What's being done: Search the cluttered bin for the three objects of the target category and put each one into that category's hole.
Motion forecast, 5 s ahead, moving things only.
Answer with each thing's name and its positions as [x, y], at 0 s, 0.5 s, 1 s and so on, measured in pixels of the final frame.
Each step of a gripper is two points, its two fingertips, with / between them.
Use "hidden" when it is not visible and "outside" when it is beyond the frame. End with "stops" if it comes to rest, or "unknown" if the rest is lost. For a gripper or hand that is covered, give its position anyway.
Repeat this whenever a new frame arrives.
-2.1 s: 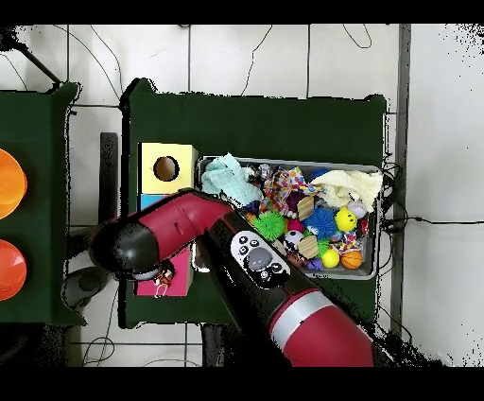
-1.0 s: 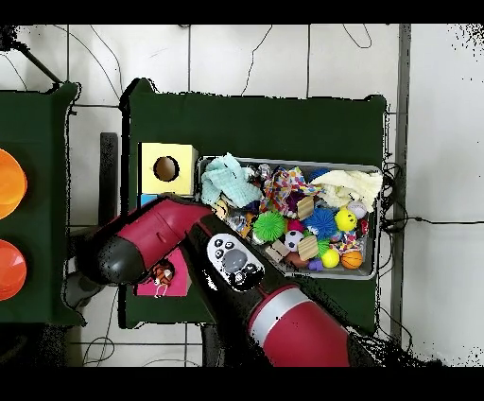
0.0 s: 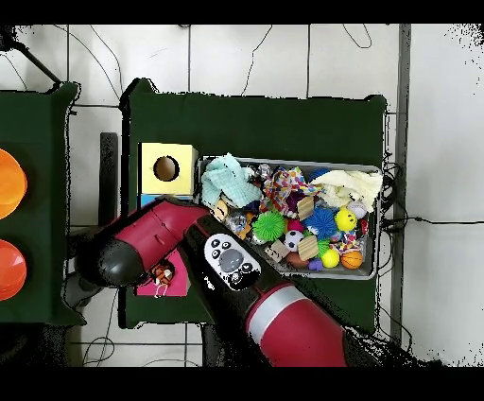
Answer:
gripper: [130, 251]/[145, 244] [132, 251]/[147, 245] [133, 252]/[148, 246] [136, 253]/[151, 247] [148, 261]/[163, 255] [160, 275]/[175, 268] [159, 281]/[174, 274] [153, 284]/[168, 277] stops

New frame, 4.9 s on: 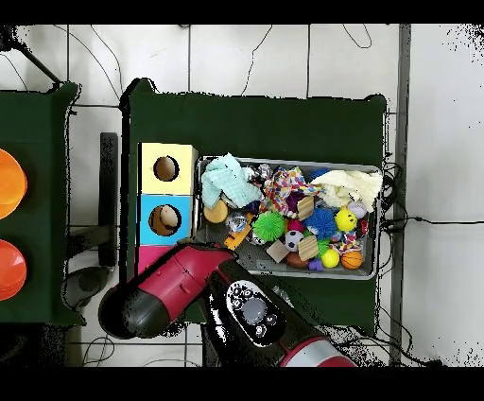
gripper: [151, 284]/[165, 276] [151, 284]/[165, 276] [155, 281]/[161, 278] [158, 280]/[158, 280] [158, 280]/[158, 280] [157, 279]/[157, 279] [158, 278]/[158, 278] [153, 271]/[153, 271] [150, 267]/[150, 267] [149, 268]/[149, 268] [145, 272]/[145, 272]

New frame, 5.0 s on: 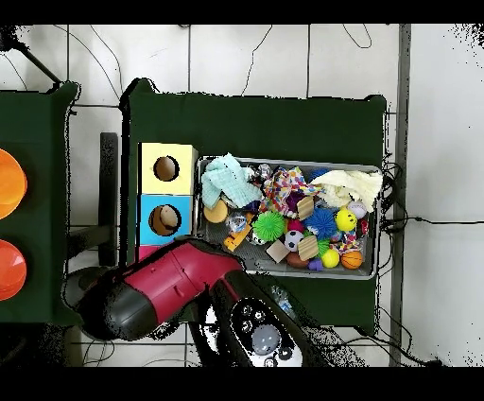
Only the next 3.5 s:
gripper: [145, 271]/[145, 271] [145, 276]/[145, 276] [147, 277]/[147, 277] [150, 280]/[150, 280] [150, 284]/[150, 284] [152, 285]/[152, 285] [155, 283]/[155, 283] unknown

